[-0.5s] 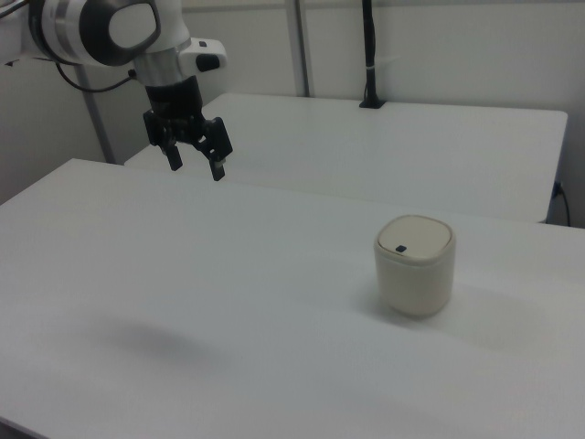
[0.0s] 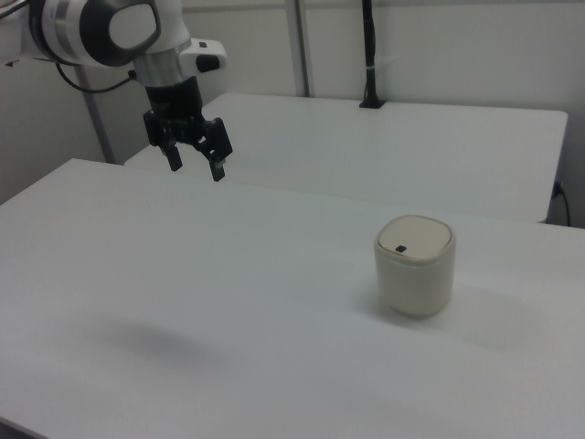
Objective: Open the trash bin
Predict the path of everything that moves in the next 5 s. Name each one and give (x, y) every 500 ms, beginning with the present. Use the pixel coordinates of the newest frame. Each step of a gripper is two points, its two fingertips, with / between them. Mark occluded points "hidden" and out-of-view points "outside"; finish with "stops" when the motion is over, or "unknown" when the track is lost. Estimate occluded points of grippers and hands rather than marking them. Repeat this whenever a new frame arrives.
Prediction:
small cream trash bin with hinged lid: (415, 265) (415, 265) (415, 265) (415, 265) (415, 265) (415, 265) (415, 265) (415, 265) (416, 261) (417, 255) (419, 251)
gripper: (219, 179)/(180, 170) (219, 179)/(180, 170) (223, 179)/(183, 171) (245, 178)/(203, 174) (295, 164)/(285, 162) (351, 176)/(350, 176) (392, 210)/(392, 210) (405, 231)/(405, 231) (408, 242)/(408, 242) (410, 225)/(410, 225) (368, 180)/(368, 180)

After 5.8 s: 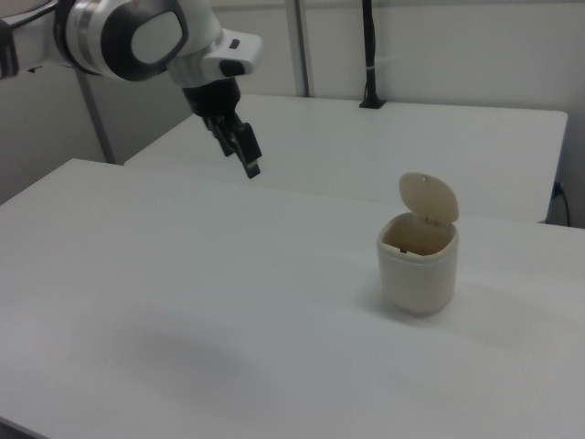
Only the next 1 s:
gripper: (254, 175)/(232, 155) (218, 178)/(191, 160) (225, 178)/(188, 167)

